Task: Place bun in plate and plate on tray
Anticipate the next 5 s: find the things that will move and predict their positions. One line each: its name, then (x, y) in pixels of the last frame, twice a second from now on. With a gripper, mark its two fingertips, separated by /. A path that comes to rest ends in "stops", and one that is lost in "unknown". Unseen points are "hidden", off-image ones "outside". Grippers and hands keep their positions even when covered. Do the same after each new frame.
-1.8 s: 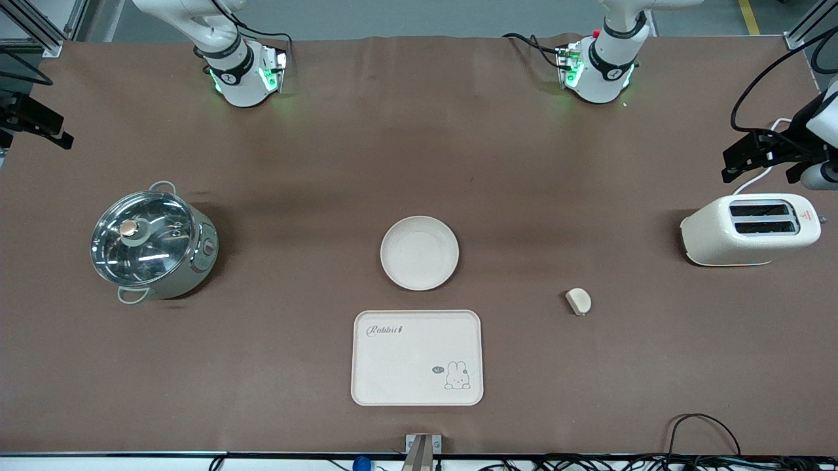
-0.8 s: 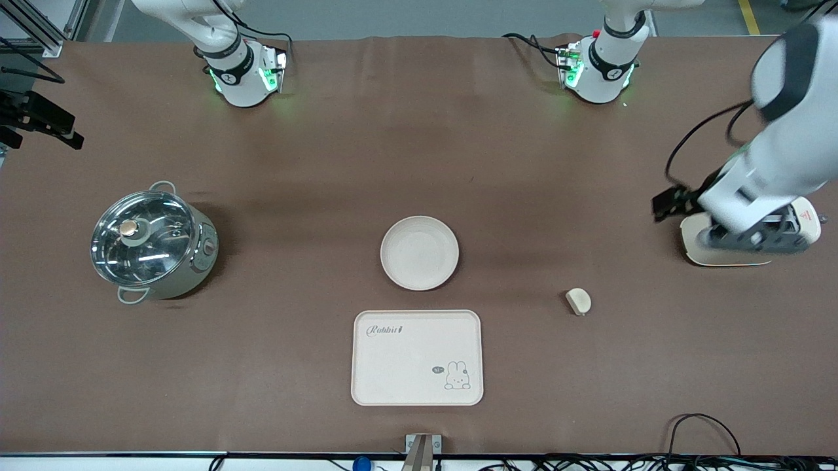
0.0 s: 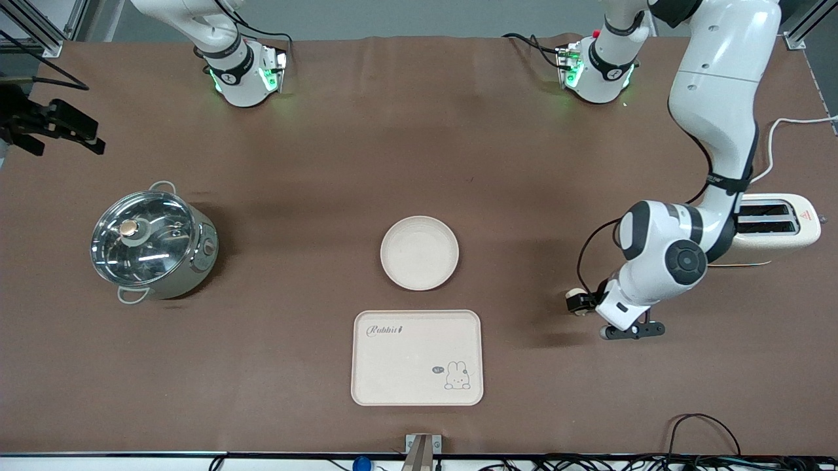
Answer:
small white bun: (579, 301) hidden hidden hidden hidden hidden (426, 250) (426, 250) (426, 250) (429, 256) (430, 260)
robot's left gripper: (571, 309)/(605, 307) (558, 307)/(589, 304) (557, 305)/(567, 305) (463, 275)/(469, 274) (419, 254)/(441, 253) (441, 266)/(477, 267) (552, 279)/(597, 283) (639, 246)/(691, 249) (721, 185)/(781, 189) (722, 176)/(783, 183) (714, 175)/(774, 181)
robot's right gripper: (45, 151)/(101, 150) (90, 176)/(142, 173) (130, 206)/(179, 205) (215, 258)/(258, 261) (259, 283)/(297, 288) (292, 303)/(327, 309) (335, 284)/(369, 286) (362, 263)/(395, 262) (375, 260)/(388, 259) stops

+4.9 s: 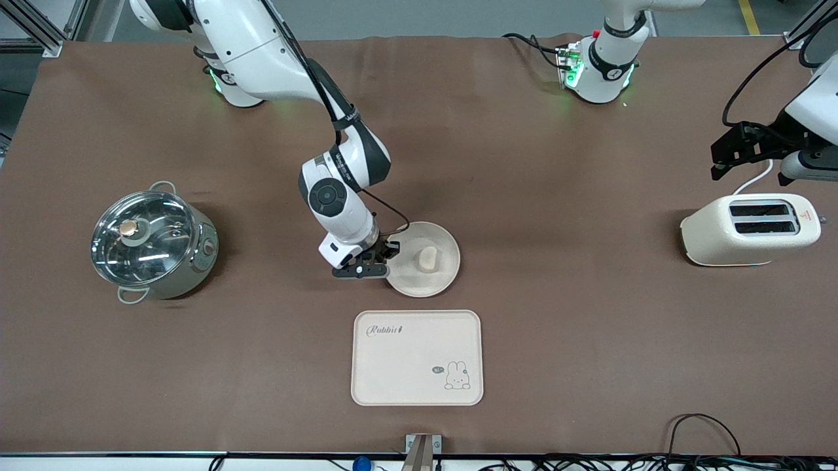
small white bun: (428, 259) (438, 266) (420, 304) (410, 334) (414, 347) (424, 350) (415, 358) (415, 362) (412, 364) stops
round cream plate: (422, 259) (429, 265) (411, 302) (401, 333) (407, 347) (416, 350) (407, 358) stops
robot's right gripper: (382, 261)/(383, 261) (388, 262)/(389, 262) (364, 296)/(366, 296) (361, 333)/(363, 334) (362, 345)/(363, 345) (376, 347)/(377, 347) (365, 353)/(367, 353) stops

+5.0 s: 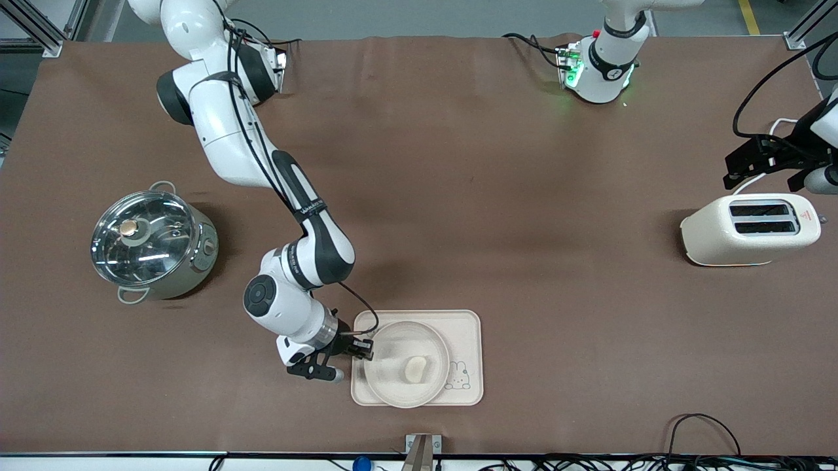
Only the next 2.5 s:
robot's right gripper: (362, 357)/(370, 358) (335, 333)/(366, 334) (216, 283)/(262, 288) (95, 207)/(149, 217) (12, 165)/(67, 170) outside/(56, 140)

